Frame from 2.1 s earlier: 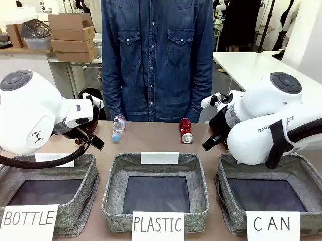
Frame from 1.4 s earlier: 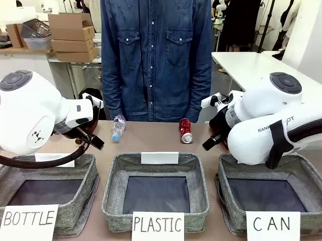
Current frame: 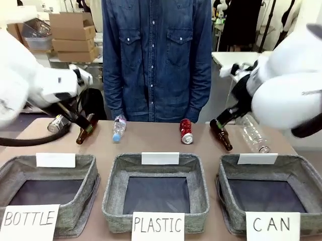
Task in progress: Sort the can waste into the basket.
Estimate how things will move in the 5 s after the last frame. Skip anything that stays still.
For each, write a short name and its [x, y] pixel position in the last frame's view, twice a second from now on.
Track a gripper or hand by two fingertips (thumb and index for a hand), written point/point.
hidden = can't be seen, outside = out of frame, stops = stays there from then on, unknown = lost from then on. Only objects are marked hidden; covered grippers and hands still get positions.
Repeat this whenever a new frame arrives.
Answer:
large clear plastic bottle: [253, 134] [253, 134] [253, 134] [253, 134] [253, 134] [246, 125] [209, 84] [173, 42] [159, 73] [147, 152] [148, 174]
hand on the right: outside outside outside outside outside [217, 91]/[216, 101] [199, 66]/[198, 76] [182, 42]/[179, 51] [169, 72]/[169, 83] [152, 138]/[163, 156] [156, 143]/[167, 158]
robot's left gripper: [88, 129]/[71, 116] [71, 97]/[53, 79] [71, 115]/[68, 107] [7, 51]/[28, 74] [13, 47]/[28, 71] outside/[20, 68] [33, 65]/[30, 76] [33, 99]/[15, 93] [37, 99]/[19, 92] [52, 108]/[36, 105] [66, 118]/[52, 117]
robot's right gripper: [239, 114]/[219, 123] [257, 90]/[234, 100] [258, 101]/[240, 96] [280, 94]/[276, 67] [303, 88]/[301, 60] [295, 95]/[292, 67] stops

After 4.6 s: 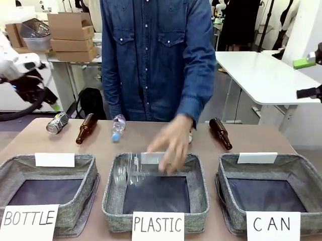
black and silver can: [57, 124] [57, 124] [56, 124] [56, 125] [55, 124] [54, 123] [49, 120] [27, 105] [6, 90] [12, 88] [26, 89]
large clear plastic bottle: [145, 168] [149, 176] [153, 184] [157, 191] stops
small plastic bottle with blue cap: [118, 128] [118, 128] [118, 128] [118, 128] [118, 128] [118, 128] [121, 118] [133, 68] [145, 19] [148, 38] [150, 75]
hand on the left: outside outside outside outside outside outside [130, 106]/[123, 109] [133, 62]/[135, 64] [136, 18]/[147, 18] [141, 34]/[149, 41] [148, 66]/[148, 81]
hand on the right: [148, 151]/[162, 170] [158, 141]/[168, 155] [168, 131]/[175, 141] [179, 121]/[182, 126] outside outside outside outside outside outside [188, 122]/[190, 127]
robot's left gripper: [57, 110]/[41, 108] [68, 119]/[54, 118] [67, 124]/[53, 124] [69, 124]/[55, 124] [62, 127]/[58, 126] [63, 126]/[57, 126] [61, 120]/[55, 120] [21, 97]/[13, 97] [1, 99]/outside [4, 98]/outside [41, 95]/[37, 90]

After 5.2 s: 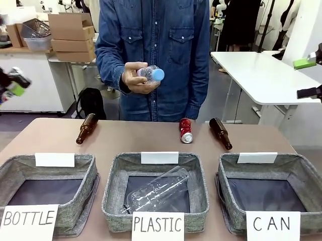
black and silver can: [7, 87] hidden [3, 86] [14, 93] [92, 89] [160, 95] [220, 135] [270, 165] [285, 173] [277, 191] [285, 201]
small plastic bottle with blue cap: [149, 74] [145, 108] [128, 174] [126, 192] stops
brown glass bottle: [220, 133] [220, 133] [220, 133] [220, 133] [220, 133] [220, 133] [220, 133] hidden hidden hidden [172, 45]
hand on the left: [147, 64]/[146, 79] [144, 93]/[140, 117] [145, 152]/[127, 168] [146, 122]/[134, 134] [129, 122]/[124, 127] outside outside outside outside outside outside
hand on the right: [187, 122]/[190, 127] [186, 121]/[189, 126] [187, 119]/[191, 124] [186, 121]/[189, 126] [179, 122]/[182, 126] [175, 121]/[179, 126] outside outside outside outside [180, 42]/[176, 50]
robot's left gripper: [25, 94]/[21, 90] outside [6, 99]/[3, 94] [26, 101]/[25, 95] [105, 99]/[103, 90] [176, 104]/[171, 95] [222, 140]/[216, 129] [299, 176]/[289, 163] [303, 183]/[294, 170] [297, 179]/[285, 161] [286, 171]/[266, 145]
robot's right gripper: [296, 95]/[294, 66] [296, 95]/[294, 66] [296, 95]/[294, 66] [296, 95]/[294, 66] [296, 95]/[294, 66] [296, 95]/[294, 66] outside outside outside stops

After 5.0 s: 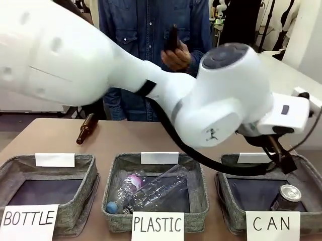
brown glass bottle: [172, 45] [163, 30] [159, 31] [141, 29] [90, 63] [57, 145] [35, 194] stops
brown glass bottle: [87, 128] [87, 128] [87, 128] [87, 128] [87, 128] [87, 128] [87, 128] [87, 128] [87, 128] [87, 128] [94, 121]
hand on the left: outside [128, 120]/[124, 126] [147, 58]/[151, 65] [145, 32]/[150, 42] [106, 60]/[97, 77] [86, 109]/[68, 126] [104, 123]/[93, 134] outside outside [125, 117]/[122, 122] [104, 111]/[93, 114]
hand on the right: [180, 42]/[176, 50] outside [167, 30]/[159, 45] [174, 59]/[164, 74] [186, 120]/[190, 125] [184, 120]/[188, 125] [181, 121]/[185, 125] [177, 121]/[181, 126] [176, 121]/[179, 126] outside outside
robot's left gripper: [286, 171]/[266, 145] [199, 132]/[185, 112] [89, 111]/[84, 105] outside outside outside stops
robot's right gripper: outside outside [290, 100]/[283, 75] [276, 103]/[268, 79] [284, 91]/[273, 68] [262, 78]/[240, 68] [274, 75]/[254, 61] [272, 75]/[252, 61] [244, 91]/[224, 80] [194, 128]/[175, 124] [195, 125]/[176, 121]

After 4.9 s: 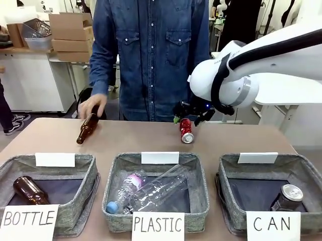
crushed red can: [186, 131] [186, 131] [186, 131] [185, 131] [184, 131] [188, 130] [206, 120] [243, 113] [265, 147] [261, 172] [257, 197]
brown glass bottle: [88, 127] [119, 97] [148, 13] [102, 71] [65, 133] [63, 193] [57, 190] stops
hand on the left: [99, 116]/[88, 116] [124, 89]/[113, 102] [138, 11]/[147, 6] [103, 71]/[97, 73] [75, 132]/[58, 140] [78, 169]/[69, 179] [101, 115]/[94, 121] [120, 122]/[116, 127] outside outside outside
hand on the right: outside outside outside outside outside outside [181, 122]/[185, 126] [175, 122]/[179, 126] [175, 122]/[179, 126] outside outside
robot's right gripper: [194, 125]/[175, 121] [196, 129]/[178, 126] [194, 136]/[177, 132] [186, 137]/[182, 136] [188, 137]/[180, 135] [191, 137]/[183, 135] [207, 125]/[199, 122] [250, 113]/[242, 109] [277, 158]/[269, 157] [284, 167]/[273, 168] [286, 165]/[271, 167]

